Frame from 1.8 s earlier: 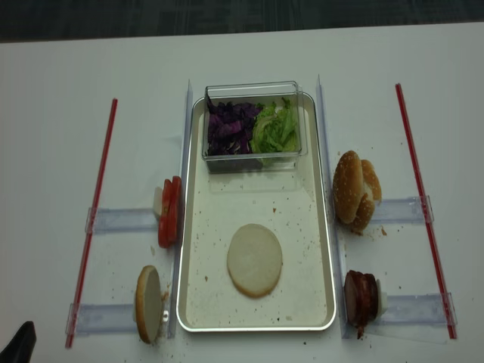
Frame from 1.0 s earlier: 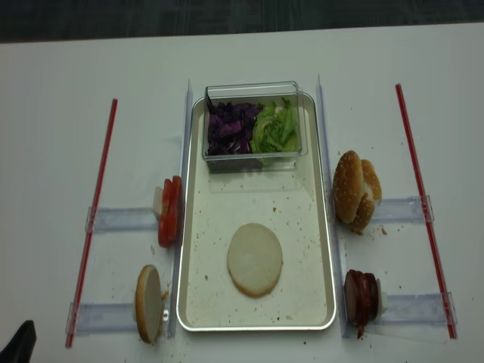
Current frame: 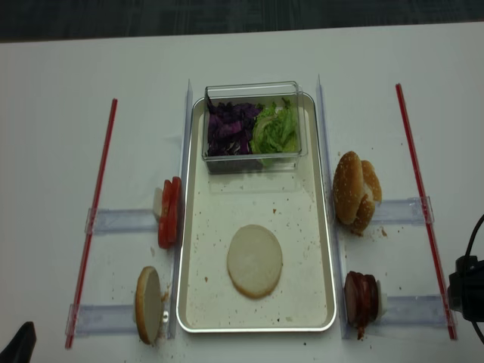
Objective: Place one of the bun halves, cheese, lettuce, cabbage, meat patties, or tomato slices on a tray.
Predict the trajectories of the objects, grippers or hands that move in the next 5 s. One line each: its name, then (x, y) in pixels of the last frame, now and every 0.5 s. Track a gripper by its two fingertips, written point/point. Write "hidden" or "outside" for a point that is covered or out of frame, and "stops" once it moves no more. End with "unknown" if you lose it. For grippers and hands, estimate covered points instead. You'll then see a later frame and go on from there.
robot's right gripper: outside (481, 286)/outside (440, 161)/outside (419, 99)/(467, 99) (402, 91)/(448, 93) (288, 108)/(332, 102) (233, 120)/(277, 112) (239, 125)/(277, 117) (250, 127)/(281, 119) (256, 126)/(283, 118) (261, 133)/(281, 127)

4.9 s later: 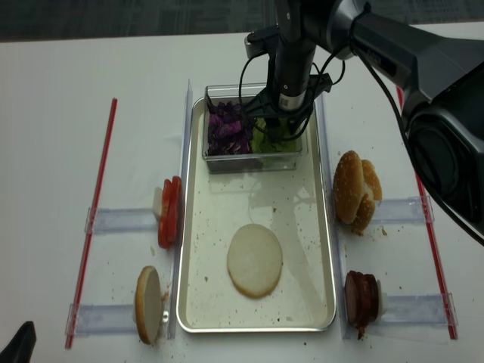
green lettuce leaf: (278, 132) (278, 133) (275, 129) (266, 119) (259, 120) (253, 123) (265, 157) (290, 217) (268, 254) (258, 259) (257, 260)
robot's right gripper: (260, 134)/(281, 128) (273, 130)/(277, 128) (271, 118)/(274, 117) (250, 75)/(253, 75) (248, 63)/(251, 62) (232, 59)/(235, 58) (274, 127)/(277, 126) (295, 196)/(298, 194) (247, 220)/(250, 218) (234, 224)/(237, 222) (229, 235)/(232, 233)

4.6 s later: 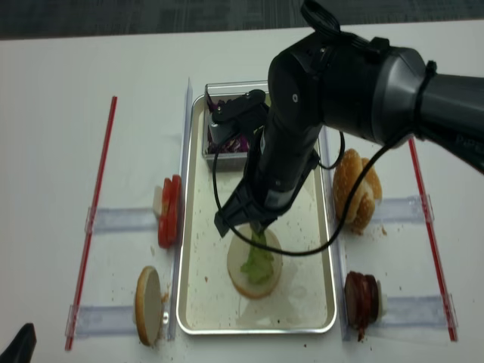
robot's right gripper: (232, 225)/(235, 223) (226, 236)/(229, 234) (217, 245)/(220, 243) (200, 262)/(241, 236) (200, 265)/(243, 238) (184, 208)/(230, 178) (181, 175)/(230, 147) (333, 83)/(384, 74) (438, 59)/outside (435, 90)/outside (457, 166)/outside

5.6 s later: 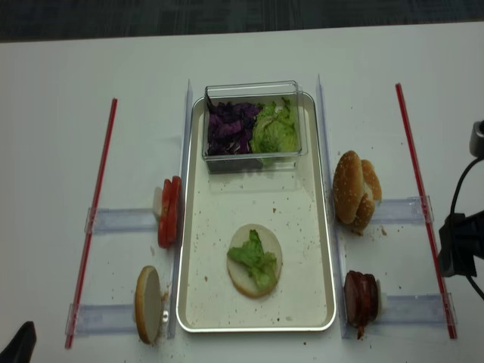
robot's right gripper: (476, 261)/outside outside outside outside outside outside outside outside stops

